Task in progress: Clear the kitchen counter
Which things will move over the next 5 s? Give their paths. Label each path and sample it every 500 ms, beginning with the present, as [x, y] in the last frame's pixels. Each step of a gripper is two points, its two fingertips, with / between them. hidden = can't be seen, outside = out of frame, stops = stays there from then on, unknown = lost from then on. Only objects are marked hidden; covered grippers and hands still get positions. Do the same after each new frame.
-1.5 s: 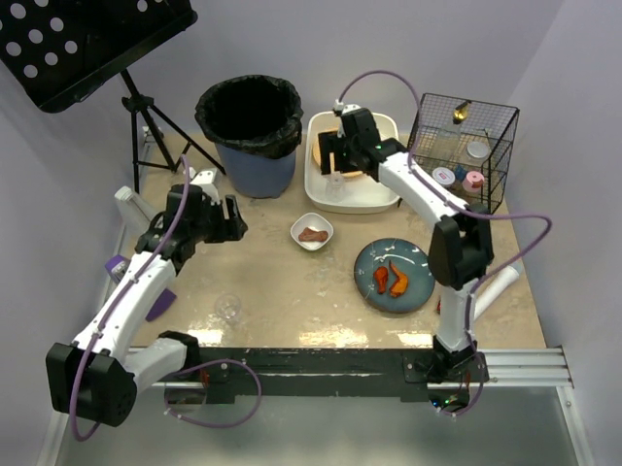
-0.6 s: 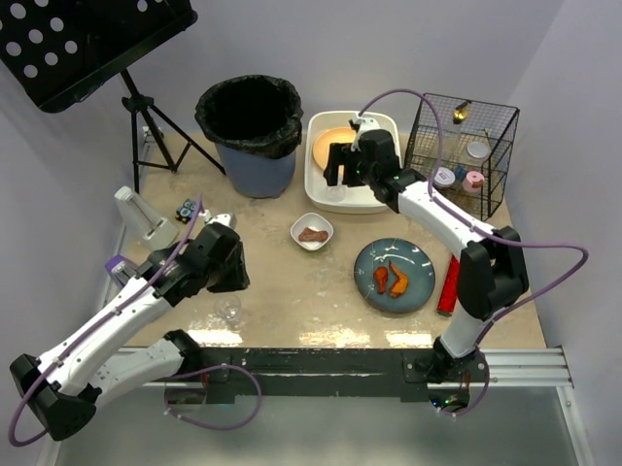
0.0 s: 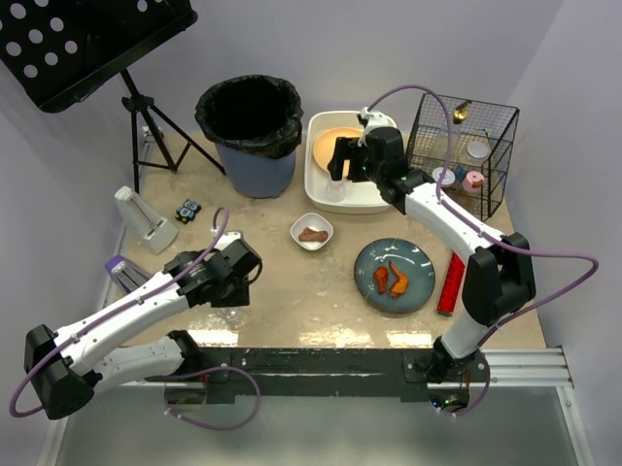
clear glass cup: [228, 308] hidden hidden [294, 210] [307, 205] [318, 201] [321, 202] [320, 205] [320, 207] [320, 208] [328, 190]
robot's left gripper: [231, 300]/[245, 300] [230, 307]/[242, 307] [241, 301]/[241, 301] [269, 223]/[269, 223] [302, 210]/[302, 210] [310, 209]/[310, 209] [313, 210]/[313, 210] [313, 213]/[313, 213] [313, 214]/[313, 214] [313, 215]/[313, 215] [300, 207]/[316, 217]
robot's right gripper: [329, 167]/[356, 164] [329, 167]/[356, 164] [331, 169]/[358, 167] [343, 171]/[359, 167] [327, 205]/[328, 198] [328, 210]/[324, 202] [329, 211]/[324, 210] [327, 211]/[322, 218] [327, 207]/[322, 214] [326, 206]/[323, 211] [335, 198]/[332, 202]

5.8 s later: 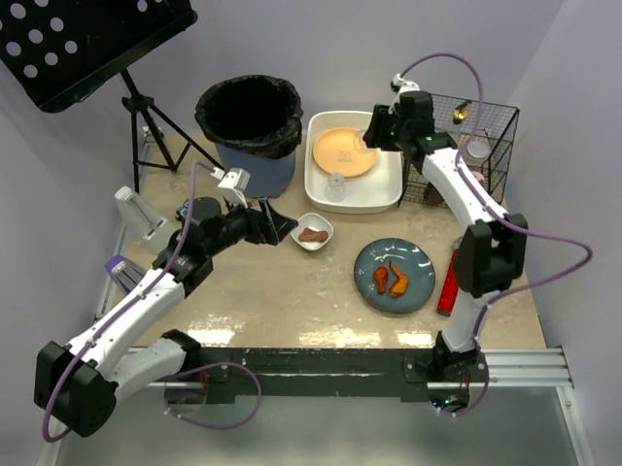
clear glass cup: [366, 141] [364, 164] [363, 178] [363, 186] stops
teal plate: [394, 276] [394, 276] [394, 276] [394, 276] [394, 276] [394, 276] [394, 276] [395, 276] [399, 277] [363, 290] [329, 293]
red-brown chicken drumstick: [381, 279] [381, 279] [381, 279] [381, 279] [381, 279] [381, 279] [381, 279] [382, 279] [385, 280] [349, 292] [315, 295]
orange chicken wing: [398, 282] [398, 282] [398, 282] [398, 282] [398, 282] [398, 282] [398, 282] [399, 282] [403, 283] [368, 296] [334, 298]
robot's left gripper: [271, 216]/[296, 222] [270, 221]/[295, 228] [269, 225]/[294, 231] [268, 225]/[293, 231] [268, 230]/[293, 234] [310, 252]/[332, 256] [344, 272]/[361, 271] [358, 273]/[368, 271] [369, 270]/[369, 270] [331, 283]/[331, 283] [284, 287]/[284, 287]
robot's right gripper: [366, 138]/[382, 138] [361, 159]/[378, 157] [359, 173]/[375, 170] [356, 185]/[377, 181] [354, 167]/[385, 164] [382, 129]/[416, 136] [394, 138]/[426, 146] [393, 142]/[424, 151] [393, 144]/[424, 153] [385, 149]/[416, 156] [371, 168]/[401, 172]

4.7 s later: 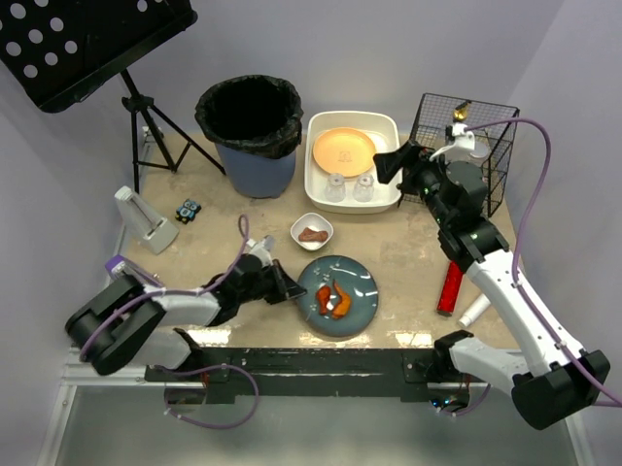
teal plate: [336, 296] [322, 290] [314, 286] [315, 279] [317, 263] [316, 252] [316, 248] [317, 245] [319, 245] [328, 229] [331, 170]
red-brown chicken drumstick: [323, 298] [309, 292] [301, 288] [301, 282] [303, 265] [302, 255] [302, 251] [303, 249] [306, 249] [314, 230] [316, 168]
orange chicken wing: [341, 302] [327, 295] [320, 291] [319, 285] [322, 269] [321, 258] [321, 254] [322, 253] [324, 252] [330, 237] [330, 179]
robot's left gripper: [305, 289]/[305, 289] [279, 285]/[279, 285] [278, 278]/[278, 278] [285, 277]/[285, 277] [286, 253]/[286, 253] [283, 245]/[283, 245] [283, 242]/[283, 242] [284, 240]/[284, 240] [283, 237]/[288, 234] [270, 232]/[281, 228] [259, 238]/[274, 234]
robot's right gripper: [376, 155]/[406, 161] [366, 183]/[395, 185] [361, 204]/[388, 206] [354, 221]/[379, 222] [345, 229]/[368, 228] [339, 242]/[353, 240] [336, 249]/[345, 248] [337, 244]/[338, 244] [340, 245]/[341, 246] [350, 236]/[351, 237] [358, 180]/[359, 181]

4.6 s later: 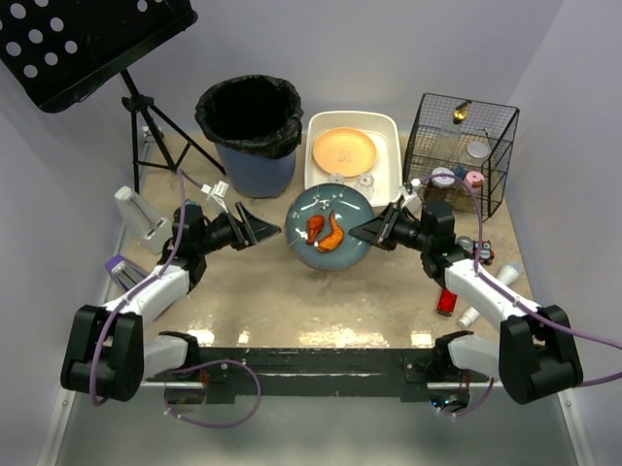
teal plate: [329, 226] [331, 162] [332, 97] [305, 92] [285, 84] [265, 77] [264, 72] [343, 61] [367, 93] [352, 121] [345, 136]
red-brown chicken drumstick: [315, 227] [316, 159] [318, 90] [286, 100] [259, 117] [241, 128] hidden hidden hidden hidden hidden
orange chicken wing: [331, 235] [329, 170] [328, 106] hidden hidden hidden hidden hidden hidden hidden hidden
robot's left gripper: [268, 233]/[279, 229] [257, 238]/[273, 234] [249, 241]/[268, 236] [244, 244]/[264, 240] [243, 246]/[263, 242] [244, 248]/[264, 245] stops
robot's right gripper: [351, 231]/[352, 231] [362, 163]/[362, 164] [348, 113]/[349, 115] [312, 90]/[313, 92] [296, 98]/[298, 98] [284, 80]/[286, 80] [283, 81]/[286, 80] [371, 52]/[374, 53] [377, 110]/[379, 111] [365, 131]/[367, 132] [359, 149]/[361, 150]

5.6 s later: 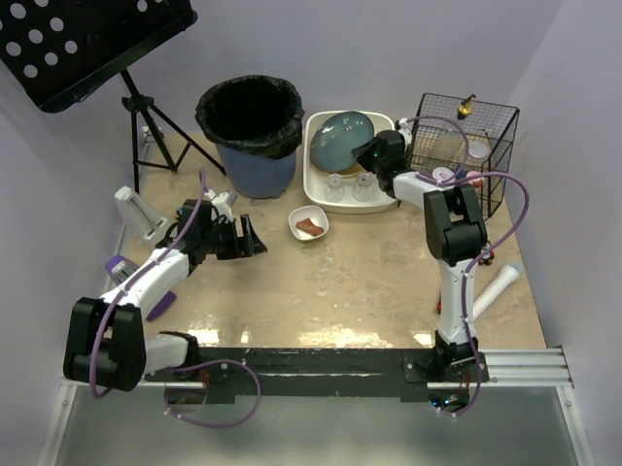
robot's right gripper: [354, 151]/[356, 152] [352, 144]/[356, 148] [353, 146]/[359, 152] [350, 143]/[361, 155] [351, 145]/[366, 158] [359, 151]/[375, 163] [367, 147]/[385, 158] [387, 144]/[391, 146] [382, 142]/[385, 142] [373, 135]/[374, 135] [383, 148]/[383, 148]

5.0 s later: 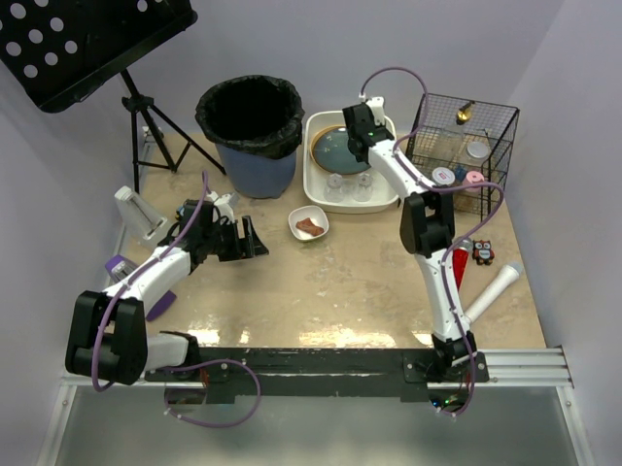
small white bowl: [308, 223] [308, 223] [308, 223] [308, 223] [308, 223] [308, 223] [308, 223] [305, 225] [291, 232] [279, 244] [283, 245]
brown meat piece: [309, 227] [309, 227] [309, 227] [309, 227] [309, 227] [309, 227] [309, 227] [308, 228] [294, 235] [283, 248] [287, 249]
robot's left gripper: [248, 254]/[267, 251] [249, 254]/[268, 251] [250, 254]/[271, 252] [249, 249]/[271, 248] [260, 235]/[286, 230] [276, 241]/[298, 232] [282, 229]/[295, 224] [291, 224]/[292, 224] [277, 230]/[278, 230] [260, 243]/[261, 243] [268, 242]/[269, 241]
robot's right gripper: [383, 148]/[383, 148] [382, 160]/[382, 160] [378, 161]/[378, 161] [380, 125]/[380, 125] [359, 110]/[374, 111] [380, 115]/[396, 116] [379, 132]/[394, 133] [384, 137]/[400, 137] [366, 165]/[381, 163] [324, 227]/[338, 220] [307, 244]/[317, 238]

